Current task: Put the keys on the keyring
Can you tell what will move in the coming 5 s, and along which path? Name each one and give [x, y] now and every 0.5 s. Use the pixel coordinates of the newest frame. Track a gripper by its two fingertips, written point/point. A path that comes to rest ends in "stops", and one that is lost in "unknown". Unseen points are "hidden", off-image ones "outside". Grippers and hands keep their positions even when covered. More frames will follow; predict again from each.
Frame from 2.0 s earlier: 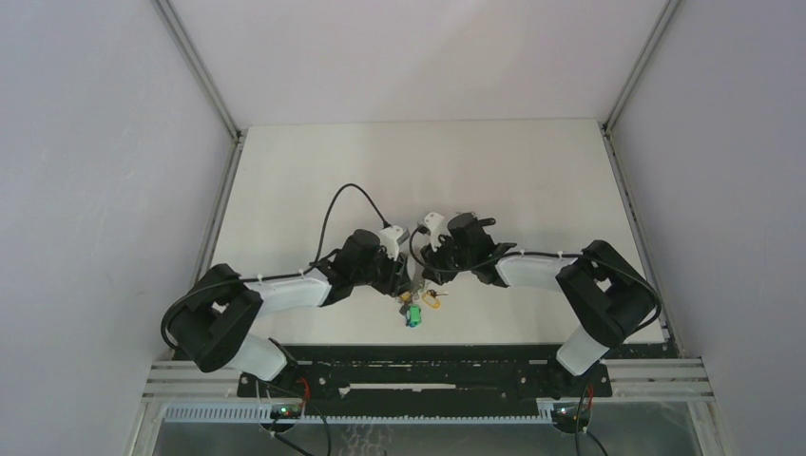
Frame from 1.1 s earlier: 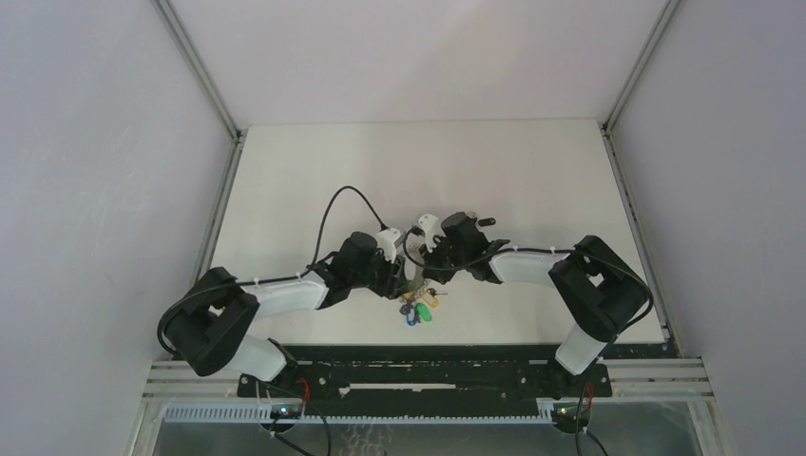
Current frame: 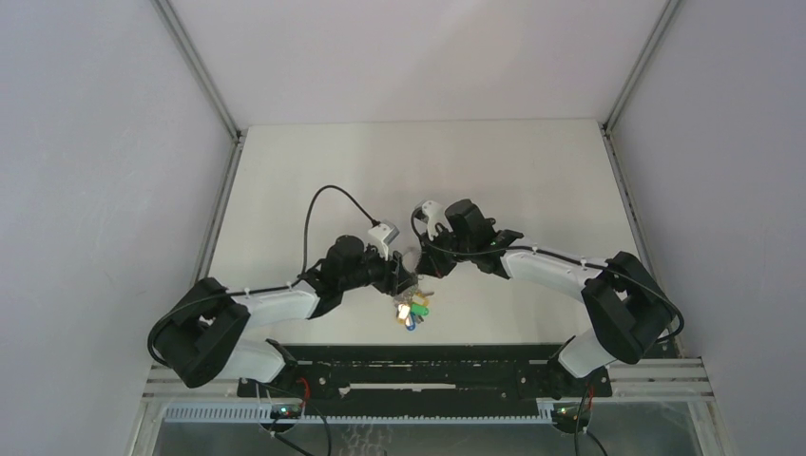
large keyring with colored key tags: [409, 290] [408, 288] [408, 287] [408, 285] [408, 280] [405, 277] stops
robot's left gripper: [405, 271]/[417, 279] [407, 271]/[416, 276] [413, 272]/[419, 275] [415, 271]/[419, 272] [411, 265]/[413, 264] [407, 260]/[409, 259] stops
robot's right gripper: [417, 271]/[417, 270] [415, 271]/[416, 270] [413, 267]/[414, 267] [412, 263]/[413, 262] [414, 259]/[420, 252] [411, 278]/[419, 266] [407, 273]/[416, 261] [418, 256]/[428, 246] [414, 273]/[422, 260] [404, 276]/[410, 263] [405, 275]/[410, 264]

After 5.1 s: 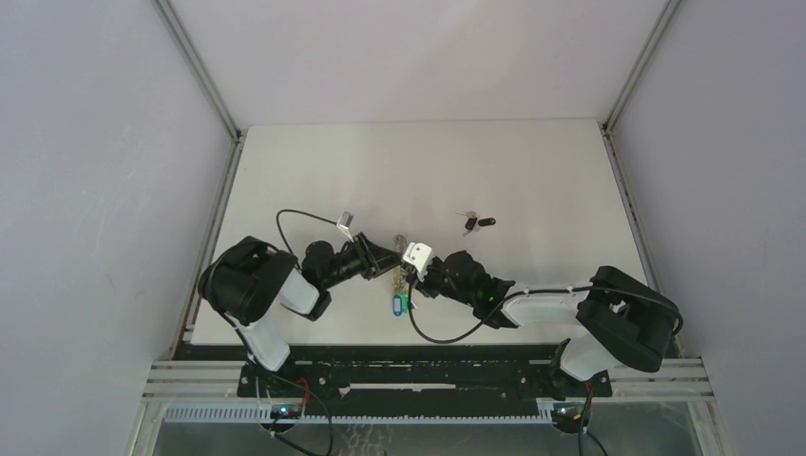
robot's right gripper: [406, 273]/[410, 264] [409, 264]/[413, 257] [408, 274]/[413, 263] [415, 265]/[423, 252] [410, 271]/[417, 257] [407, 276]/[415, 260] [404, 279]/[412, 263] [406, 274]/[412, 261] [412, 267]/[418, 255] stops

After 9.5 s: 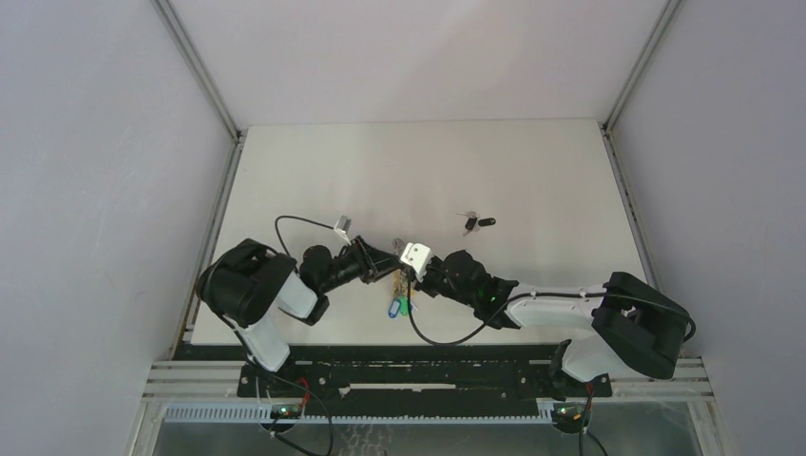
robot's left gripper: [403, 261]/[405, 259] [403, 262]/[404, 259] [403, 261]/[404, 258] [403, 261]/[404, 258] [403, 261]/[404, 258] [403, 262]/[405, 259] [403, 261]/[404, 259] [403, 262]/[405, 259] [394, 257]/[397, 254] [382, 260]/[386, 257] [378, 252]/[386, 262]

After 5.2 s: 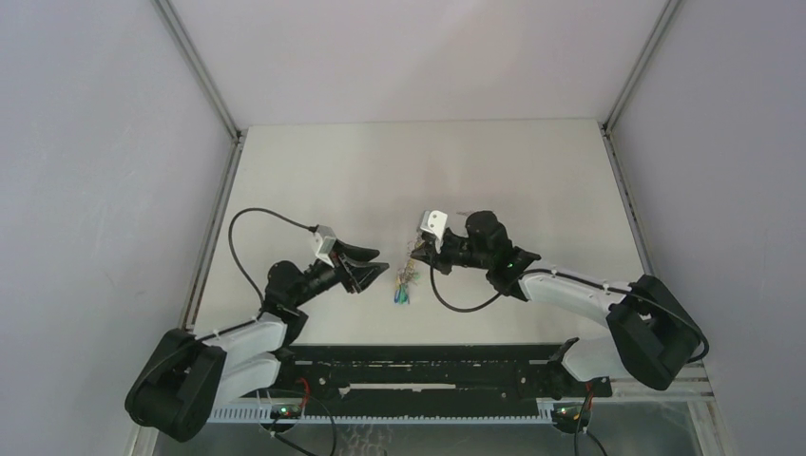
large keyring with colored key tags: [411, 260] [412, 257] [408, 260] [403, 263] [398, 266] [403, 262] [384, 265] [377, 269] stops
robot's left gripper: [380, 252]/[388, 263] [395, 244]/[398, 252] [400, 252]/[401, 261] [403, 256]/[405, 263] [408, 260]/[408, 261] [411, 258]/[411, 258] [398, 252]/[398, 252] [384, 266]/[384, 266] stops
robot's right gripper: [411, 253]/[412, 253] [411, 247]/[411, 247] [408, 253]/[408, 252] [407, 254]/[407, 253] [407, 255]/[407, 254] [416, 258]/[416, 253] [424, 263]/[425, 252] [405, 259]/[405, 249] [390, 264]/[390, 256] [387, 267]/[387, 262] [387, 266]/[387, 265]

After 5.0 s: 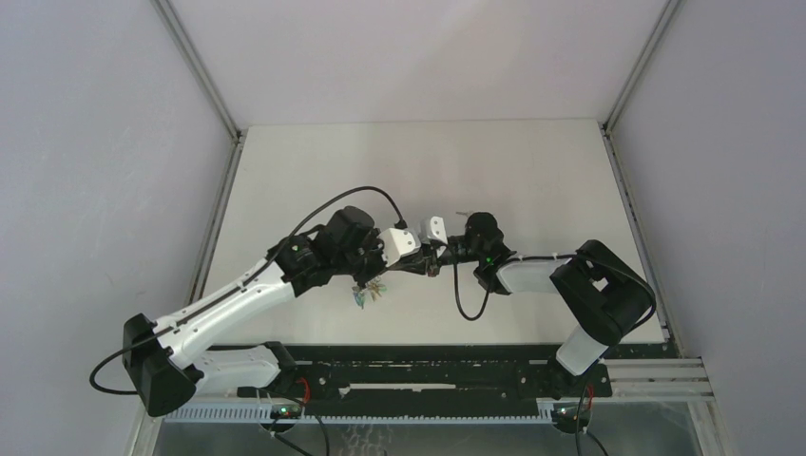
large keyring with colored key tags: [378, 273] [382, 270] [399, 258] [393, 264] [391, 264] [398, 270] [397, 276] [401, 281] stops
robot's left gripper: [386, 268]/[386, 268] [387, 268]/[387, 268] [378, 248]/[385, 262] [382, 257]/[391, 268] [382, 247]/[390, 259] [378, 257]/[387, 268] [385, 265]/[393, 274] [386, 262]/[394, 277] [394, 267]/[397, 275] stops
robot's right gripper: [387, 266]/[387, 265] [387, 267]/[387, 266] [391, 249]/[391, 248] [393, 248]/[393, 247] [394, 251]/[394, 250] [395, 252]/[395, 251] [395, 262]/[395, 261] [397, 265]/[397, 265] stops

